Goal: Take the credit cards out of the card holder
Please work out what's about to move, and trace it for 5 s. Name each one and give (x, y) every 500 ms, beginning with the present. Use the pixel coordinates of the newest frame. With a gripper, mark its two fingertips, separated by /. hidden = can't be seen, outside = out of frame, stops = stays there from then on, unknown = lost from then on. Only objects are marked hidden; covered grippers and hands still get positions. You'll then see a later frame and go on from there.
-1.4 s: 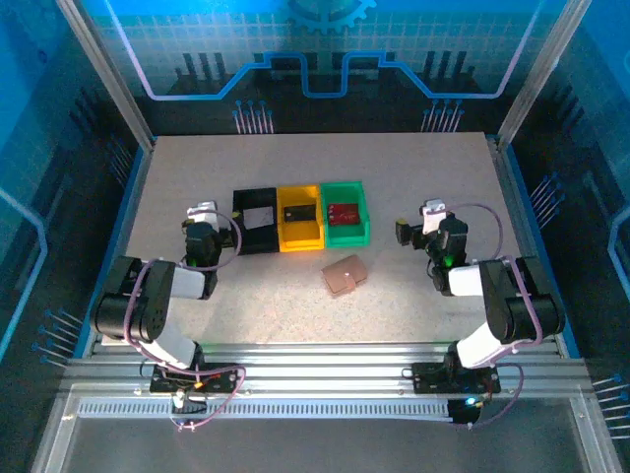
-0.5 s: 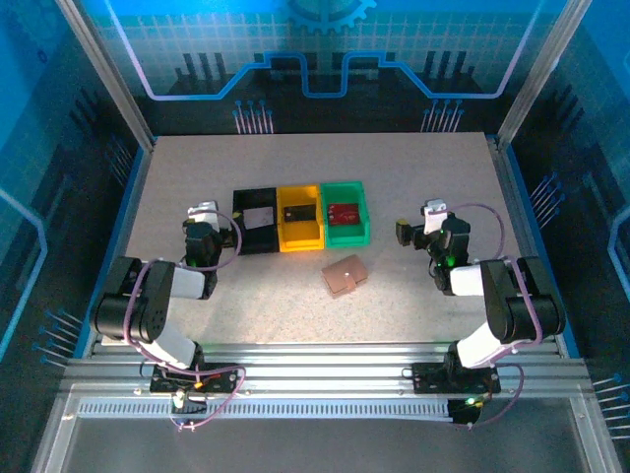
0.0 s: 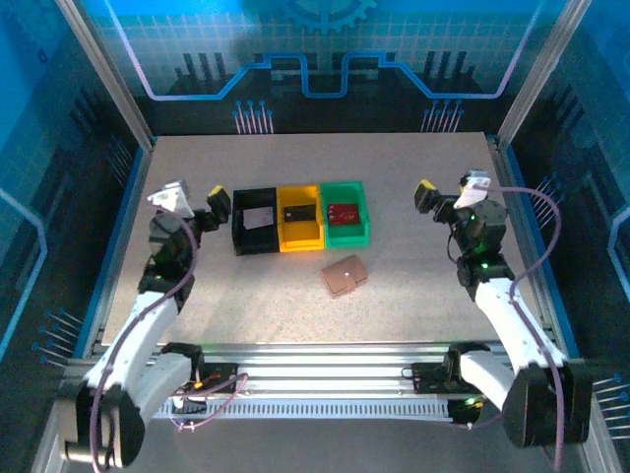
brown leather card holder: (345, 275) (345, 275) (345, 275) (345, 275) (344, 276) (343, 283) (342, 289) (341, 293) (340, 297) (339, 299) (335, 292)
robot's left gripper: (183, 196)/(218, 188) (217, 239)/(245, 225) (238, 275)/(270, 264) (246, 288)/(280, 279) (252, 292)/(286, 284) (260, 291)/(294, 285) (264, 294)/(298, 286) (267, 295)/(300, 285) (264, 300)/(297, 289) (268, 301)/(300, 290) (275, 303)/(306, 291)
robot's right gripper: (425, 182)/(460, 184) (372, 245)/(394, 244) (349, 291)/(368, 282) (343, 282)/(358, 274) (343, 281)/(356, 275) (347, 276)/(349, 275) (347, 292)/(347, 292) (336, 287)/(336, 287) (347, 302)/(347, 302) (370, 299)/(370, 299) (366, 289)/(366, 289)

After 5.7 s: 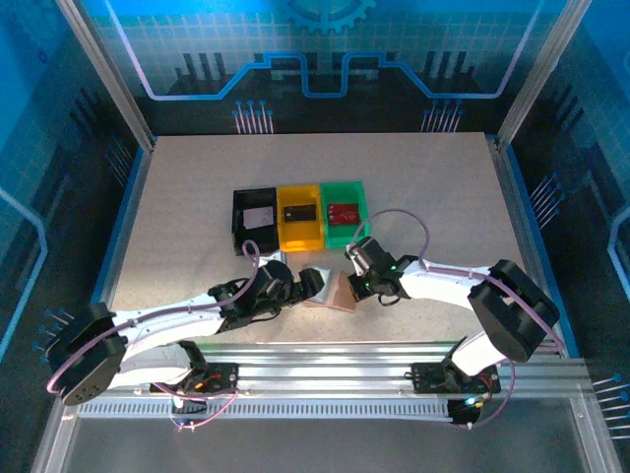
robot's left gripper: (292, 293)/(319, 281) (292, 286)/(317, 273) (291, 292)/(317, 279) (297, 291)/(323, 278) (305, 287)/(330, 274) (323, 289)/(348, 277) (345, 284)/(369, 273) (352, 287)/(375, 275) (357, 284)/(379, 271) (310, 247)/(328, 233) (258, 280)/(282, 266)
robot's right gripper: (356, 284)/(356, 284) (348, 290)/(348, 290) (348, 290)/(348, 290) (348, 290)/(348, 290) (347, 290)/(347, 290) (356, 294)/(356, 294) (361, 290)/(367, 286) (372, 282)/(388, 276) (387, 274)/(403, 272) (384, 282)/(401, 283) (332, 275)/(357, 273)

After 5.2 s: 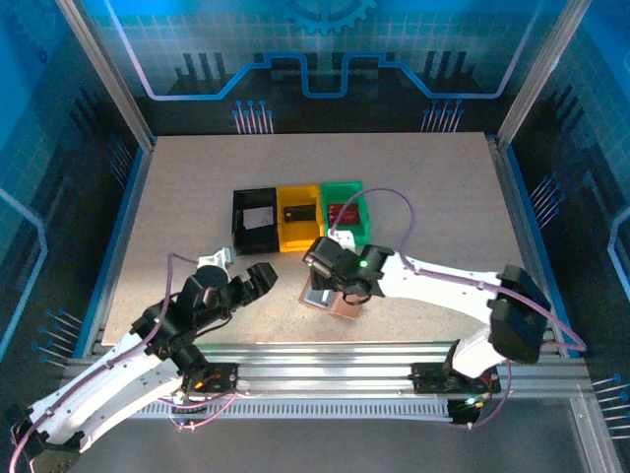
brown leather card holder: (333, 295) (333, 295) (333, 295) (333, 295) (335, 294) (341, 292) (346, 290) stops
robot's left gripper: (250, 285)/(274, 271) (246, 297)/(271, 283) (246, 304)/(270, 288) (248, 304)/(272, 288) (248, 306)/(272, 289) (248, 307)/(272, 291) (248, 308)/(272, 291) (253, 310)/(280, 294) (256, 310)/(282, 293) stops
robot's right gripper: (321, 275)/(348, 273) (315, 286)/(341, 283) (311, 289)/(337, 285) (310, 290)/(335, 286) (312, 290)/(328, 287) (321, 291)/(329, 289) (326, 289)/(326, 289) (315, 290)/(335, 284) (323, 292)/(337, 288) (326, 290)/(331, 289) (329, 291)/(329, 291)

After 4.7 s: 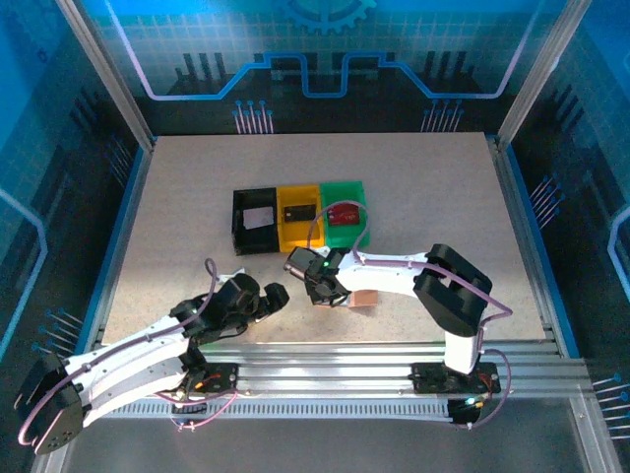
robot's left gripper: (256, 312)/(283, 296) (261, 310)/(289, 295) (271, 310)/(301, 298) (279, 307)/(311, 296) (284, 305)/(316, 295) (301, 290)/(332, 280) (304, 289)/(334, 280) (318, 289)/(346, 277) (316, 289)/(345, 279) (317, 293)/(348, 285) (319, 293)/(349, 284)
robot's right gripper: (326, 290)/(329, 289) (333, 291)/(333, 291) (347, 282)/(347, 282) (378, 298)/(378, 298) (373, 291)/(378, 291) (366, 284)/(378, 283) (365, 287)/(372, 287) (366, 288)/(368, 288) stops

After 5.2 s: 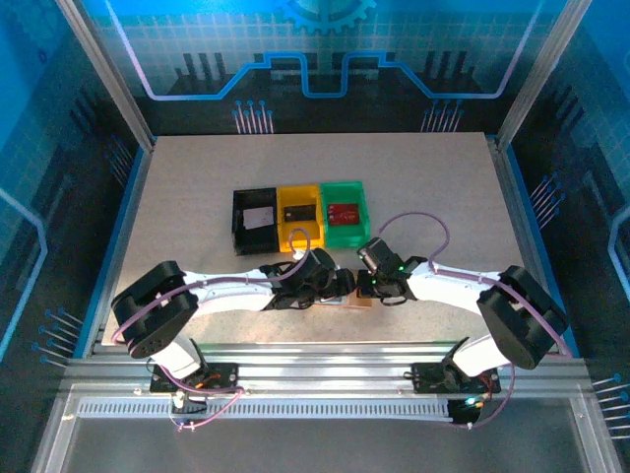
robot's left gripper: (319, 293)/(350, 285) (321, 295)/(351, 285) (324, 294)/(353, 284) (326, 294)/(355, 282) (329, 292)/(357, 280) (333, 270)/(362, 262) (312, 274)/(337, 269) (314, 284)/(327, 281) (315, 287)/(325, 284) stops

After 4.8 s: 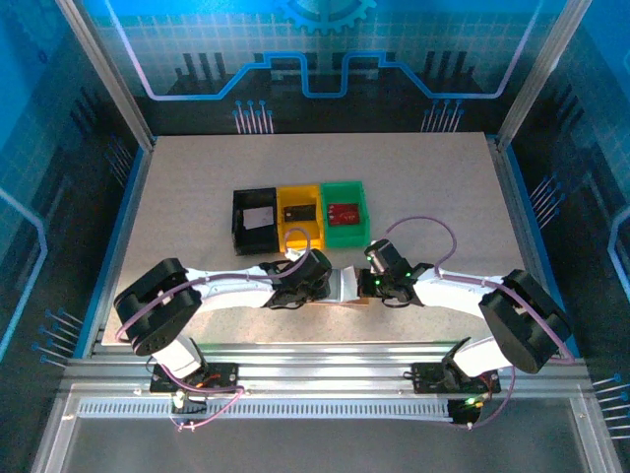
brown leather card holder: (339, 287) (339, 287) (339, 286) (348, 289) (351, 291) stops
robot's left gripper: (313, 290)/(323, 288) (320, 287)/(330, 285) (333, 280)/(343, 277) (352, 277)/(362, 274) (344, 279)/(354, 276) (345, 287)/(355, 284) (348, 289)/(358, 286) (349, 289)/(358, 287) (346, 286)/(354, 283) stops
robot's right gripper: (362, 285)/(362, 285) (362, 285)/(362, 285) (362, 285)/(362, 285) (372, 290)/(373, 290) (381, 292)/(386, 293) (378, 291)/(380, 291) (374, 289)/(374, 289) stops

